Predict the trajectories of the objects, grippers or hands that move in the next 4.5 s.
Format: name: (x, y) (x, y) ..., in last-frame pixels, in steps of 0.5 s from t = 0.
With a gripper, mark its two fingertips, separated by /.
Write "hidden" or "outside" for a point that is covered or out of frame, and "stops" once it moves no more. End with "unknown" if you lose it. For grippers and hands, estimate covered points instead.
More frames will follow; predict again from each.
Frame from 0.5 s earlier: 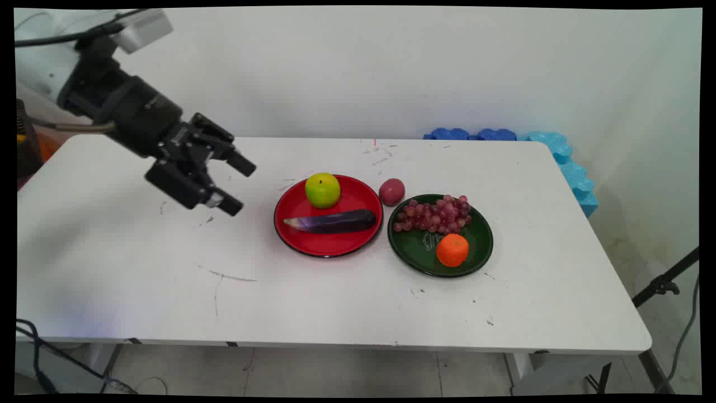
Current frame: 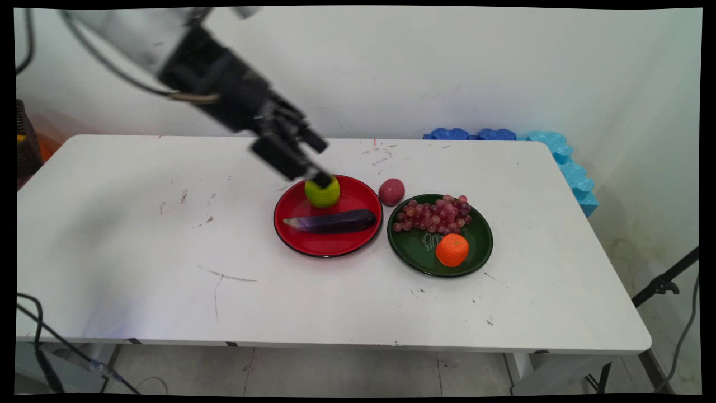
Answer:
orange: (452, 250) (452, 250) (452, 250) (452, 250) (452, 250) (449, 243) (453, 221) (429, 219) (395, 226) (373, 231)
black robot gripper: (328, 184)/(323, 148) (389, 205)/(384, 175) (450, 226)/(445, 202) (460, 241)/(453, 219) (462, 256)/(453, 234) (457, 250)/(450, 233) (460, 225)/(455, 209) (433, 224)/(432, 207) (396, 233)/(398, 214) (370, 238)/(376, 219)

